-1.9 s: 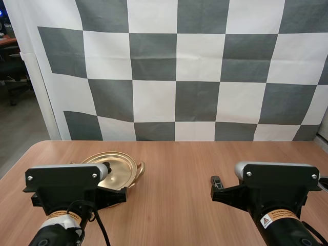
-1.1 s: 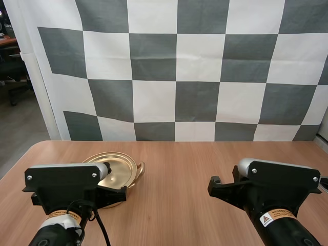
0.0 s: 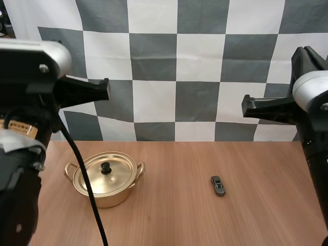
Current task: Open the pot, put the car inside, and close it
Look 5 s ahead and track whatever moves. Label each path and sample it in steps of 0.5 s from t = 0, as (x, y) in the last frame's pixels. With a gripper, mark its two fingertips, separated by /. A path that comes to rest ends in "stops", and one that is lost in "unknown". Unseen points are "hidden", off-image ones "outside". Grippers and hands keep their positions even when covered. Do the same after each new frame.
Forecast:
robot's left gripper: (57, 49)/(57, 49) (79, 35)/(79, 35) (97, 101)/(97, 101) (80, 144)/(80, 144) (70, 140)/(90, 148) (75, 134)/(104, 146) (91, 149)/(117, 155) (94, 151)/(120, 156) (96, 159)/(121, 164) (97, 164)/(121, 169) (98, 164)/(120, 169)
robot's right gripper: (300, 54)/(300, 54) (255, 102)/(255, 102) (232, 144)/(232, 144) stops

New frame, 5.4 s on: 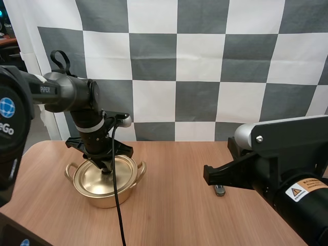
gold pot lid with black knob: (106, 175) (106, 152) (106, 130) (86, 42) (78, 66) (73, 66) stops
robot's left gripper: (103, 166)/(112, 168) (103, 164)/(113, 166) (101, 121)/(112, 123) (74, 30)/(91, 33) (63, 50)/(82, 54) (53, 57)/(74, 63) stops
robot's right gripper: (231, 143)/(231, 143) (231, 143)/(231, 143) (231, 143)/(231, 143) (233, 144)/(233, 144) (238, 126)/(238, 126) (234, 80)/(234, 80) (210, 137)/(210, 137) (216, 136)/(240, 130) (214, 135)/(238, 130) (208, 145)/(233, 141) (203, 155)/(227, 154)

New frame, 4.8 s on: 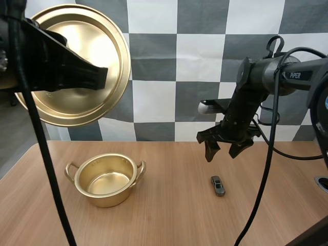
gold pot lid with black knob: (71, 66) (69, 66) (68, 66) (68, 66) (68, 66) (68, 66) (68, 66) (67, 64) (66, 63) (30, 50) (2, 41)
small gray toy car: (218, 186) (218, 186) (218, 186) (218, 186) (218, 186) (218, 186) (215, 186) (208, 161) (200, 129) (177, 122) (152, 129)
robot's left gripper: (53, 57)/(74, 63) (52, 57)/(73, 63) (51, 57)/(72, 63) (51, 57)/(72, 63) (51, 57)/(72, 63) (51, 57)/(72, 63) (51, 57)/(72, 63) (51, 57)/(72, 63) (50, 57)/(72, 63) outside/(9, 33) outside
robot's right gripper: (208, 158)/(232, 156) (206, 159)/(228, 155) (206, 169)/(228, 165) (207, 179)/(228, 175) (209, 185)/(230, 182) (208, 193)/(229, 191) (205, 194)/(225, 191) (203, 193)/(213, 192) (190, 132)/(199, 132) (182, 114)/(192, 114) (129, 131)/(138, 128)

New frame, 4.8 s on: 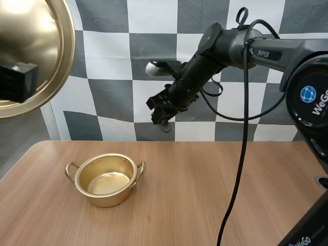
small gray toy car: (162, 122) (136, 139) (115, 154) (110, 162) (105, 169) (103, 174) (102, 178) (104, 179) (104, 178) (102, 186) (102, 184)
robot's right gripper: (152, 122)/(161, 119) (110, 150)/(119, 146) (105, 152)/(114, 148) (101, 166)/(109, 163) (91, 169)/(99, 166) (91, 173)/(98, 169) (95, 180)/(102, 176) (96, 180)/(103, 176) (95, 179)/(104, 175) (94, 182)/(109, 174) (90, 182)/(107, 174)

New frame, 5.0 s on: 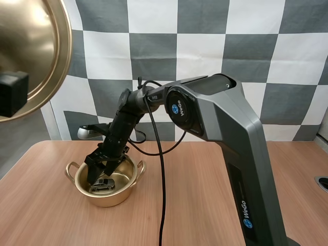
gold pot lid with black knob: (0, 44) (0, 44) (0, 43) (25, 78) (71, 99) (92, 119) (99, 140) (100, 158) (103, 166) (105, 169) (106, 174)
robot's left gripper: outside outside outside outside/(11, 75) (65, 95)/(81, 102) (87, 105)/(99, 110) (96, 136)/(106, 140) (97, 147)/(107, 151) (100, 151)/(109, 155) (103, 158)/(112, 162) (103, 164)/(112, 168)
robot's right gripper: (90, 182)/(107, 174) (90, 176)/(106, 167) (102, 132)/(118, 121) (155, 64)/(177, 61) outside outside stops

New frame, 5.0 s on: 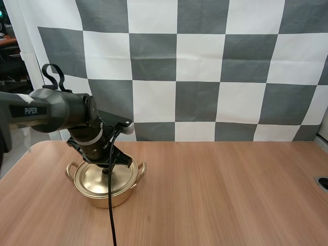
robot's left gripper: (103, 164)/(112, 168) (103, 164)/(112, 167) (96, 161)/(117, 172) (95, 140)/(116, 152) (106, 110)/(106, 110) (65, 21)/(65, 21) (47, 24)/(47, 24) (50, 54)/(50, 54) (84, 132)/(84, 132) (96, 174)/(96, 174) (96, 174)/(96, 174)
robot's right gripper: outside outside outside outside outside (260, 6)/(263, 5) (273, 77)/(273, 77) (259, 109)/(259, 109) (241, 135)/(241, 135) (240, 146)/(240, 146) (238, 164)/(238, 164)

